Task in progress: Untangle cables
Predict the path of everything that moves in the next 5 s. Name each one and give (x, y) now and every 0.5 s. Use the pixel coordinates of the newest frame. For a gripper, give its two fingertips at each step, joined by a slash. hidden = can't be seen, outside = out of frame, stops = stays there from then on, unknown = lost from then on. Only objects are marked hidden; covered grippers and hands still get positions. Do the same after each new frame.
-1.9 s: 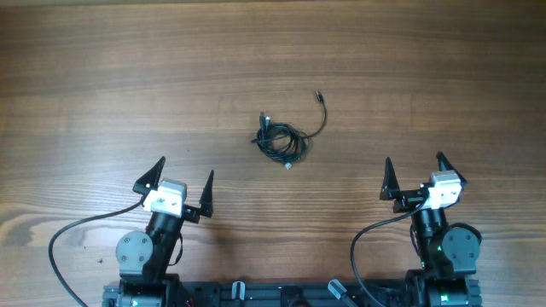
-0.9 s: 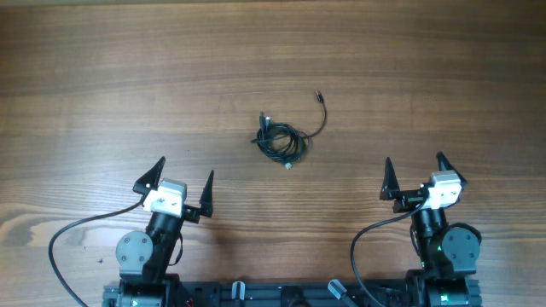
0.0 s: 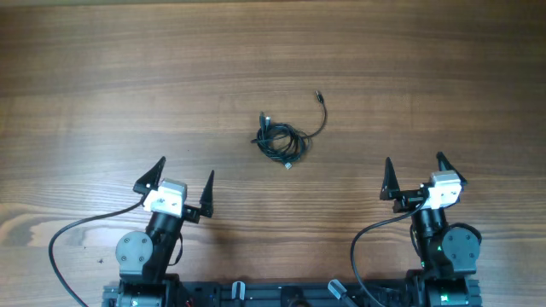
short thick black USB cable: (288, 136) (288, 136) (288, 136) (288, 136) (288, 136) (288, 136) (294, 146) (300, 155) (301, 153) (304, 155) (305, 162)
long thin black cable: (281, 142) (281, 142) (281, 142) (281, 142) (281, 142) (281, 142) (285, 147) (288, 153) (288, 148) (296, 143) (297, 153)
robot's left gripper: (166, 158)/(211, 171) (173, 160)/(216, 173) (176, 169)/(216, 178) (174, 163)/(214, 165) (169, 164)/(211, 160) (176, 127)/(214, 118) (229, 132)/(261, 122) (268, 155)/(272, 154) (274, 137)/(274, 137) (291, 124)/(291, 124) (309, 121)/(311, 122)
robot's right gripper: (388, 159)/(436, 154) (389, 158)/(434, 155) (389, 163)/(432, 162) (388, 158)/(430, 160) (386, 140)/(428, 150) (373, 137)/(413, 145) (371, 136)/(409, 145) (371, 136)/(409, 146) (363, 136)/(398, 145) (340, 143)/(371, 149) (330, 140)/(362, 145)

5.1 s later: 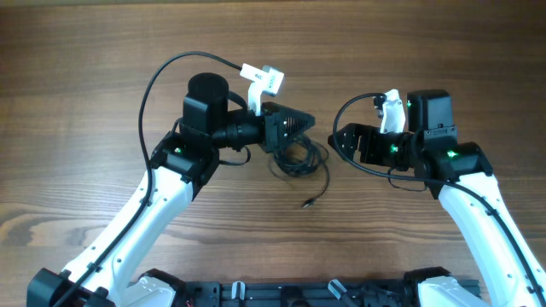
short thick black USB cable: (305, 164) (305, 156) (304, 156) (304, 156) (297, 160) (289, 165) (284, 167) (283, 165) (282, 165) (282, 165) (296, 162)
long thin black cable: (296, 156) (297, 143) (295, 143) (295, 143) (286, 149) (277, 156) (271, 158) (271, 154) (271, 153) (271, 153) (289, 143)
robot's left gripper: (311, 119)/(313, 120) (269, 142)/(283, 140) (256, 151)/(272, 147) (271, 157)/(285, 150) (282, 162)/(283, 161) (279, 135)/(279, 135) (288, 119)/(288, 119) (248, 151)/(262, 146) (248, 167)/(263, 153) (247, 173)/(260, 161) (271, 144)/(271, 143)

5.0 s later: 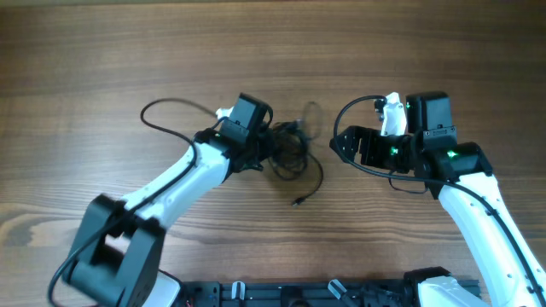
short thick black USB cable: (296, 162) (300, 171) (307, 173) (309, 173) (310, 173) (303, 164) (293, 156) (282, 149) (278, 147) stops
long thin black cable: (289, 143) (292, 153) (296, 150) (296, 151) (297, 152) (291, 156) (283, 157) stops
robot's left gripper: (271, 144)/(271, 143) (294, 133)/(294, 133) (303, 131)/(303, 131) (303, 135)/(304, 135) (303, 136)/(303, 136) (252, 155)/(252, 155) (199, 143)/(199, 143) (204, 153)/(235, 137) (244, 162)/(271, 155) (252, 174)/(272, 161) (260, 173)/(277, 158)
robot's right gripper: (332, 143)/(364, 148) (329, 141)/(361, 148) (312, 157)/(339, 164) (299, 148)/(314, 159) (310, 161)/(311, 162) (348, 177)/(349, 178) (357, 175)/(357, 175) (325, 153)/(326, 153) (313, 156)/(313, 156) stops

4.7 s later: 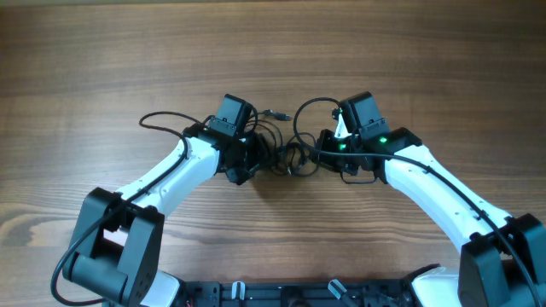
short thick black USB cable: (278, 147) (278, 148) (279, 149) (279, 150) (266, 138) (273, 131) (279, 126) (281, 129) (283, 137) (293, 147) (292, 148)
long thin black cable: (282, 155) (283, 157) (284, 158) (285, 159) (269, 146) (270, 136) (277, 132) (278, 136) (274, 147) (283, 166) (285, 175)
robot's left gripper: (256, 172)/(275, 158) (263, 175)/(281, 161) (268, 181)/(286, 169) (272, 176)/(273, 176) (239, 146)/(239, 146) (265, 128)/(265, 128) (276, 133)/(276, 132) (282, 139)/(282, 138) (236, 131)/(236, 131) (187, 153)/(187, 152) (185, 154)/(189, 150)
robot's right gripper: (312, 157)/(312, 157) (312, 157)/(312, 157) (312, 157)/(312, 158) (311, 162)/(312, 162) (312, 140)/(335, 151) (281, 144)/(300, 149) (280, 124)/(295, 129) (293, 124)/(293, 124) (335, 157)/(335, 157) (347, 165)/(347, 165) (338, 149)/(338, 149)

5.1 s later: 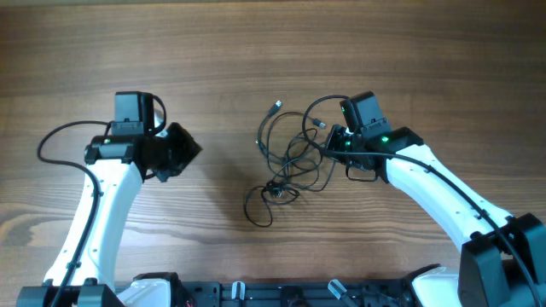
short thick black USB cable: (292, 148) (291, 149) (291, 149) (291, 149) (291, 149) (291, 149) (287, 149) (282, 148) (281, 147) (298, 145) (316, 144)
long thin black cable: (284, 177) (283, 177) (283, 177) (283, 177) (282, 178) (282, 178) (278, 173) (272, 165) (267, 158) (260, 150) (254, 142)
robot's left gripper: (193, 155)/(199, 149) (237, 175)/(249, 165) (263, 190)/(274, 182) (257, 197)/(267, 189) (257, 199)/(267, 193) (262, 202)/(267, 199) (254, 180)/(254, 180) (219, 141)/(219, 141) (233, 146)/(233, 146) (225, 106)/(225, 106) (147, 109)/(147, 109)
robot's right gripper: (332, 148)/(332, 148) (326, 150)/(326, 150) (326, 150)/(326, 150) (326, 150)/(326, 150) (326, 150)/(326, 150) (326, 151)/(326, 151) (329, 156)/(329, 156) (336, 158)/(337, 159) (283, 138)/(301, 142) (314, 163)/(314, 163) (364, 158)/(364, 158)

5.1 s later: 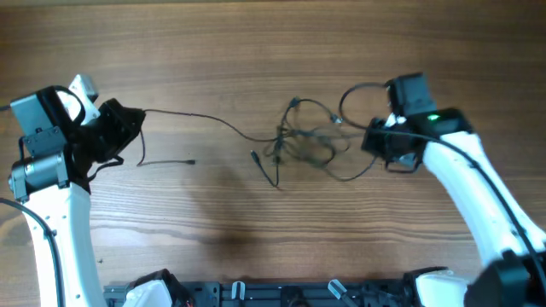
short thick black USB cable: (319, 143) (343, 138) (354, 134) (345, 133) (345, 136) (346, 138) (356, 143) (389, 152) (403, 155) (418, 162) (430, 168)
long thin black cable: (253, 140) (259, 135) (268, 136) (281, 146) (279, 148) (277, 151) (269, 154) (243, 158) stops
robot's left gripper: (141, 115)/(141, 115) (112, 132)/(112, 132) (140, 123)/(149, 112) (195, 130)/(220, 114) (272, 128)/(297, 121) (303, 138)/(317, 136) (244, 147)/(244, 147) (178, 147)/(178, 147) (211, 149)/(211, 149) (217, 151)/(217, 151) (217, 151)/(217, 151)
robot's right gripper: (375, 144)/(375, 144) (447, 109)/(447, 109) (374, 77)/(374, 77) (345, 70)/(345, 70) (335, 69)/(335, 69) (335, 68)/(335, 68) (407, 108)/(407, 108) (487, 127)/(488, 127) (476, 115)/(476, 115) (499, 101)/(524, 132) (411, 101)/(440, 120)

